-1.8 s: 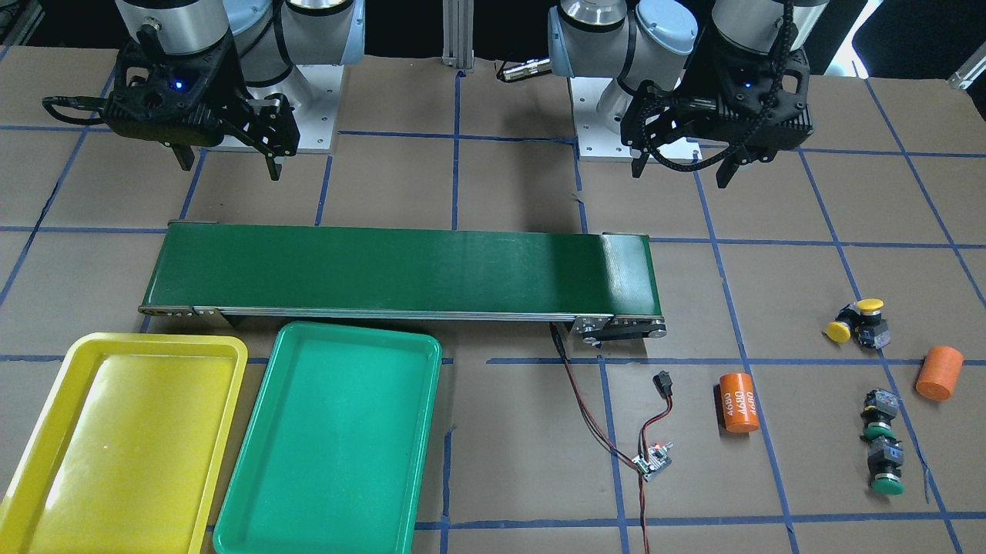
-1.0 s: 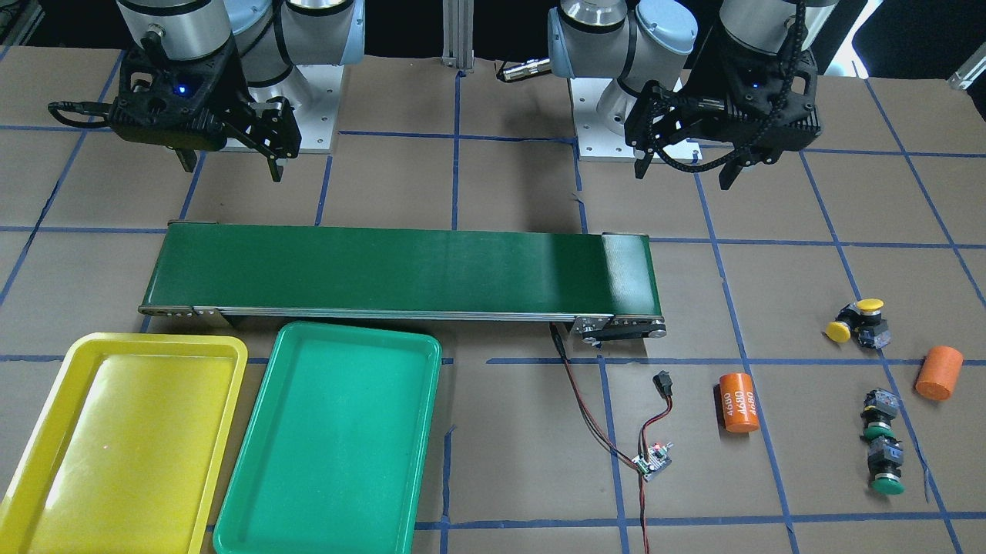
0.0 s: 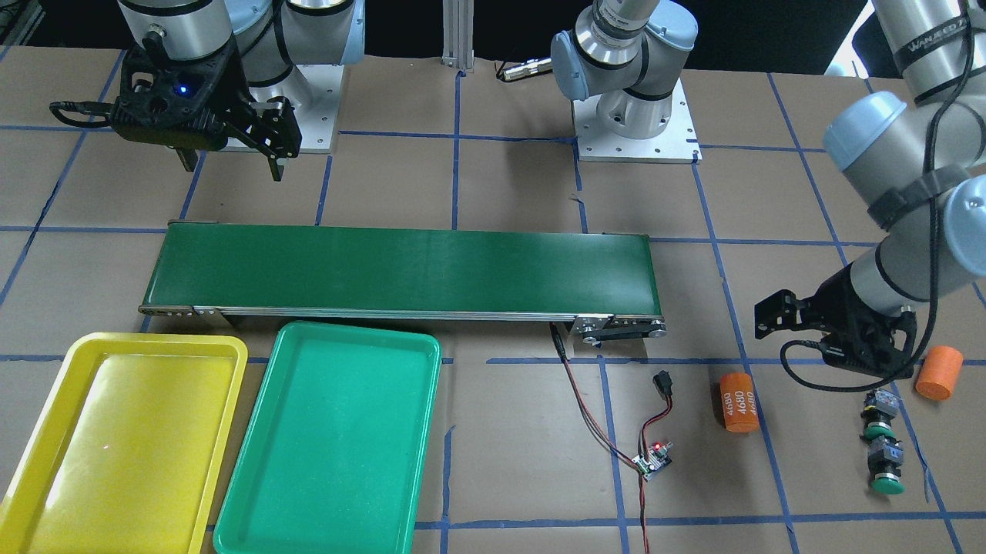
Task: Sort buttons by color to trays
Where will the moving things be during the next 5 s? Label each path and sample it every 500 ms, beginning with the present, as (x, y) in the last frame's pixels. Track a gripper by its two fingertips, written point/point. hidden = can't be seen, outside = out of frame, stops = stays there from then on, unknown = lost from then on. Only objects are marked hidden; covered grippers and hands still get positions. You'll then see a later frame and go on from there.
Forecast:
orange cylinder with white lettering: (738, 402) (736, 398) (735, 394) (733, 389) (653, 297) (621, 271) (596, 255) (589, 258) (581, 261) (572, 263) (563, 263)
robot's left gripper: (816, 346)/(756, 332) (773, 386)/(721, 373) (760, 405)/(718, 393) (737, 379)/(707, 371) (663, 296)/(639, 278) (628, 270)/(611, 246) (670, 288)/(630, 248) (832, 311)/(773, 288) (898, 327)/(847, 324) (905, 336)/(860, 340) (900, 336)/(857, 341)

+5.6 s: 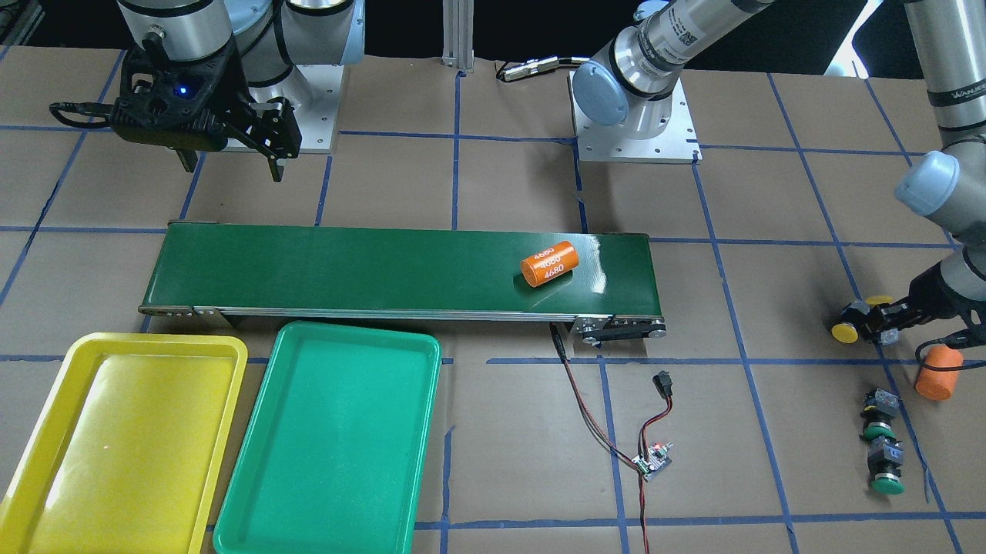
orange cylinder with white lettering: (550, 263) (539, 263) (528, 263) (516, 263) (505, 263) (494, 263) (483, 263) (472, 263) (461, 262) (451, 262) (441, 262)
yellow push button: (881, 320) (800, 304) (718, 289) (648, 276) (614, 270) (582, 265) (571, 265) (560, 265) (549, 265) (539, 265) (530, 264)
yellow push button: (850, 323) (850, 323) (850, 323) (850, 323) (850, 323) (850, 323) (850, 323) (850, 320) (849, 316) (849, 313) (757, 293)
robot's left gripper: (882, 334)/(862, 336) (878, 314)/(857, 318) (760, 295)/(740, 306) (640, 276)/(623, 291) (630, 269)/(603, 293) (804, 296)/(757, 318) (892, 318)/(838, 317) (882, 330)/(831, 308) (877, 339)/(832, 316) (855, 320)/(834, 310) (777, 295)/(756, 281)

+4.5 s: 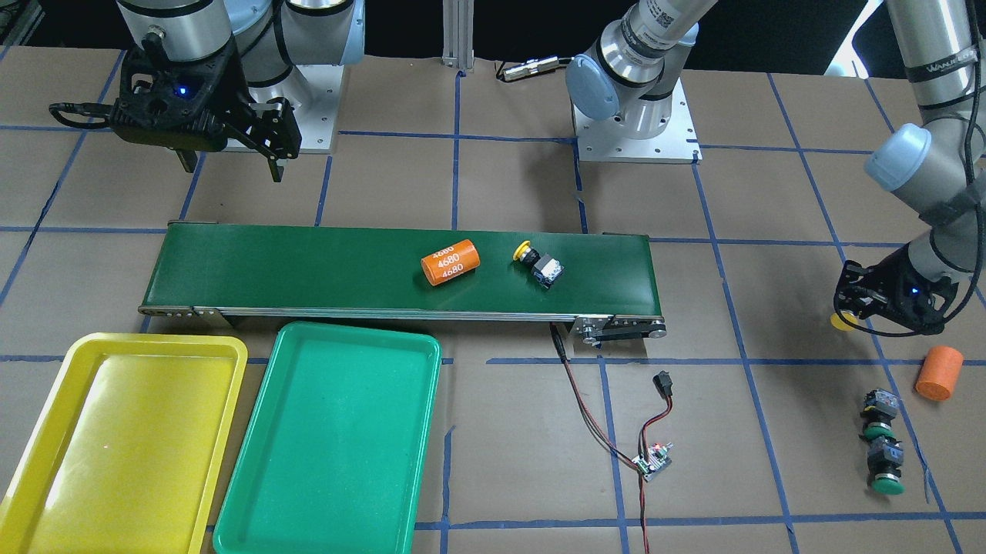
orange cylinder with white lettering: (450, 262) (440, 262) (431, 262) (419, 262) (409, 261) (398, 260) (388, 260) (378, 260) (368, 260) (359, 260) (349, 260)
yellow push button: (538, 265) (529, 264) (520, 263) (509, 263) (498, 263) (488, 262) (477, 262) (467, 262) (458, 262) (450, 262) (440, 262)
yellow push button: (849, 312) (748, 291) (652, 271) (619, 276) (602, 277) (593, 276) (584, 276) (574, 276) (564, 277) (555, 276) (546, 275)
green push button: (880, 414) (880, 414) (880, 414) (880, 414) (880, 414) (880, 414) (880, 414) (881, 414) (881, 414) (833, 370) (772, 337)
robot's left gripper: (853, 317)/(832, 307) (765, 294)/(744, 279) (658, 278)/(642, 261) (627, 281)/(611, 264) (687, 298)/(640, 265) (840, 349)/(782, 328) (903, 390)/(848, 375) (904, 406)/(850, 389) (893, 411)/(847, 394) (863, 377)/(839, 367) (738, 296)/(717, 281)

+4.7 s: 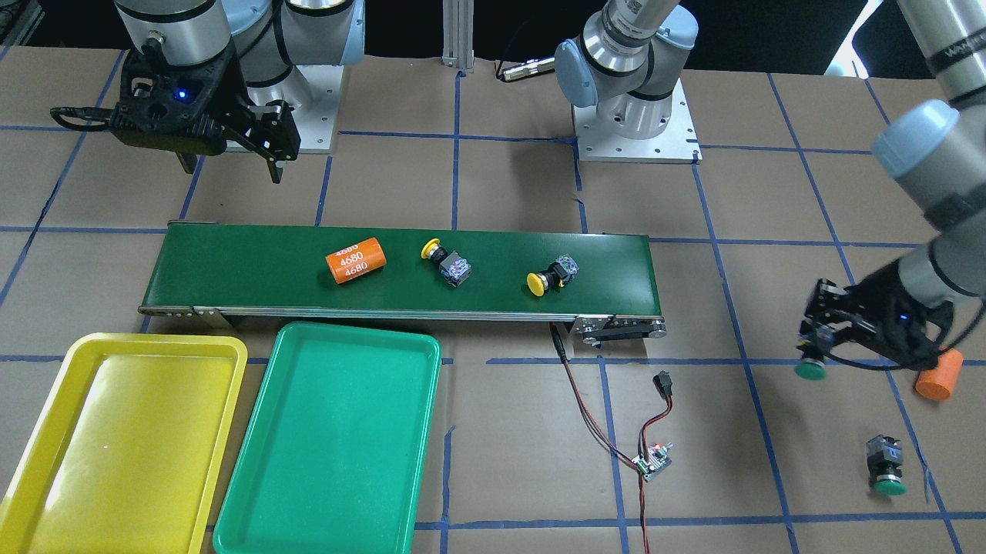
orange cylinder with white lettering: (356, 260) (346, 260) (336, 260) (325, 260) (316, 260) (306, 260) (295, 261) (284, 262) (273, 262) (261, 262) (250, 262)
yellow push button: (447, 262) (437, 262) (426, 262) (416, 262) (407, 261) (397, 260) (386, 260) (375, 260) (364, 260) (354, 260) (343, 260)
yellow push button: (552, 275) (542, 275) (533, 275) (524, 275) (515, 275) (505, 275) (494, 275) (483, 275) (472, 275) (462, 274) (450, 274)
green push button: (815, 354) (747, 327) (680, 300) (612, 273) (603, 271) (593, 271) (581, 271) (570, 271) (560, 271) (550, 271) (539, 271)
green push button: (886, 465) (886, 465) (886, 465) (886, 465) (886, 465) (886, 465) (886, 465) (878, 459) (811, 407) (745, 357) (684, 318)
robot's left gripper: (826, 346)/(802, 334) (698, 281)/(680, 264) (645, 270)/(630, 252) (654, 284)/(622, 251) (797, 338)/(740, 308) (896, 417)/(834, 402) (914, 439)/(855, 433) (901, 450)/(847, 444) (859, 439)/(839, 436) (744, 326)/(724, 323) (647, 263)/(628, 261)
robot's right gripper: (276, 178)/(197, 169) (276, 178)/(197, 169) (276, 177)/(197, 169) (280, 176)/(202, 167) (305, 205)/(237, 200) (325, 234)/(265, 238) (333, 236)/(274, 243) stops

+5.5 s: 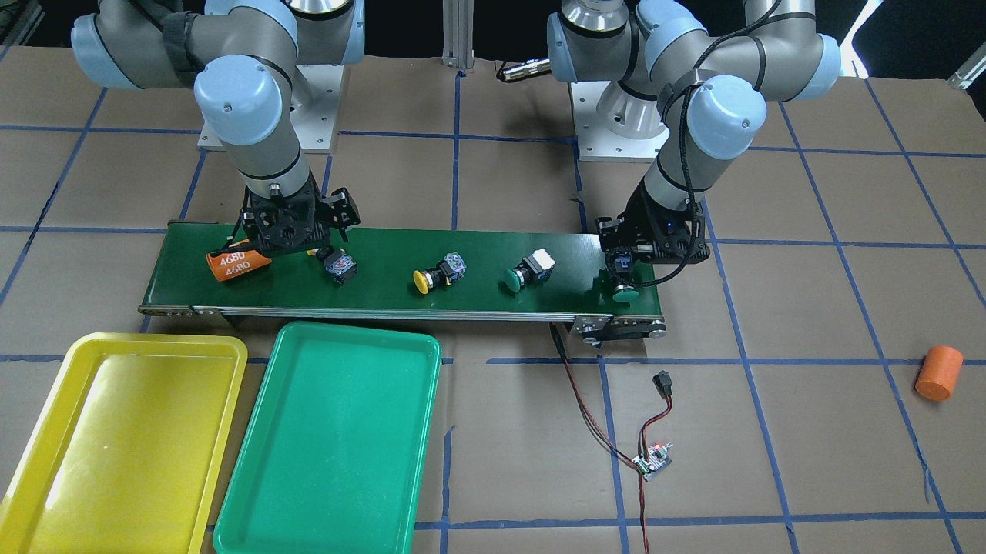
orange cylinder with white lettering: (239, 262) (227, 260) (215, 259) (204, 258) (195, 257) (185, 256) (170, 258) (150, 264) (130, 269) (99, 284) (68, 308)
yellow push button: (331, 260) (323, 263) (315, 268) (296, 282) (244, 326) (193, 371) (166, 394) stops
yellow push button: (439, 274) (429, 274) (418, 274) (407, 274) (397, 273) (387, 273) (377, 272) (365, 272) (354, 272) (345, 272) (336, 271)
green push button: (528, 271) (519, 271) (508, 271) (497, 271) (487, 270) (478, 270) (468, 269) (457, 269) (446, 269) (437, 269) (428, 269)
green push button: (622, 277) (610, 277) (598, 277) (586, 277) (577, 277) (567, 277) (557, 277) (546, 277) (534, 277) (525, 277) (516, 277)
plain orange cylinder: (938, 372) (938, 372) (938, 372) (938, 372) (935, 372) (933, 371) (882, 357) (781, 330) (680, 303) (624, 288) (620, 285)
robot's left gripper: (626, 259)/(607, 259) (740, 282)/(682, 274) (906, 324)/(847, 314) (968, 366)/(909, 352) (963, 386)/(907, 370) (946, 390)/(902, 372) (925, 371)/(897, 359) (784, 314)/(755, 305) (657, 282)/(628, 277) (632, 303)/(608, 285) (625, 299)/(607, 276)
robot's right gripper: (344, 238)/(287, 250) (344, 245)/(291, 258) (331, 250)/(301, 258) (314, 267)/(286, 274) (226, 337)/(195, 344) (168, 382)/(126, 392) (185, 352)/(139, 364) (257, 286)/(213, 295) (329, 243)/(287, 244) (318, 252)/(276, 249) (313, 265)/(276, 254)

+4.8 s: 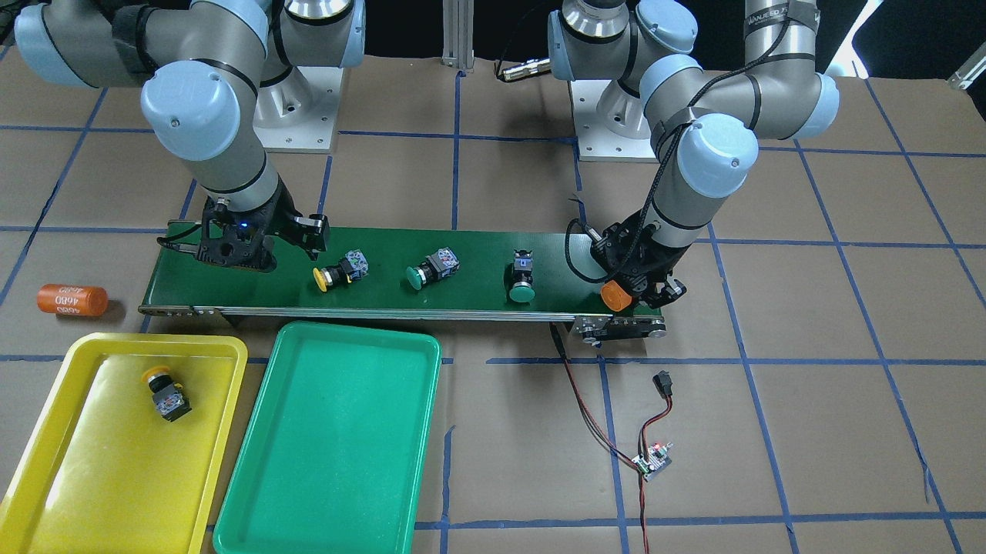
orange cylinder with white lettering: (72, 300) (60, 322) stops
yellow push button: (340, 271) (328, 271) (318, 270) (309, 268) (282, 285) (232, 328) (182, 370) (168, 408) (173, 442) (174, 451) (174, 451)
green push button: (433, 269) (419, 269) (410, 269) (401, 268) (392, 268) (382, 268) (372, 268) (362, 267) (352, 266) (342, 266) (332, 266)
green push button: (521, 277) (508, 277) (499, 276) (489, 276) (480, 275) (470, 275) (461, 275) (452, 275) (443, 274) (432, 274) (421, 274)
plain orange cylinder: (622, 288) (617, 281) (606, 275) (594, 268) (583, 264) (573, 263) (563, 262) (553, 261) (543, 260) (533, 259) (523, 259)
robot's left gripper: (628, 302)/(609, 279) (623, 293)/(604, 269) (656, 287)/(606, 251) (683, 241)/(616, 218) (692, 188)/(616, 175) (696, 182)/(620, 172) (705, 163)/(629, 154) (698, 167)/(624, 158) (697, 183)/(623, 174) (702, 177)/(626, 168) (712, 164)/(635, 156)
robot's right gripper: (315, 257)/(275, 249) (315, 282)/(272, 266) (312, 288)/(263, 267) (306, 286)/(265, 268) (299, 285)/(278, 276) (271, 309)/(248, 300) (179, 395)/(156, 387) (154, 418)/(108, 414) (209, 358)/(144, 359) (294, 264)/(235, 263) (305, 259)/(259, 239)

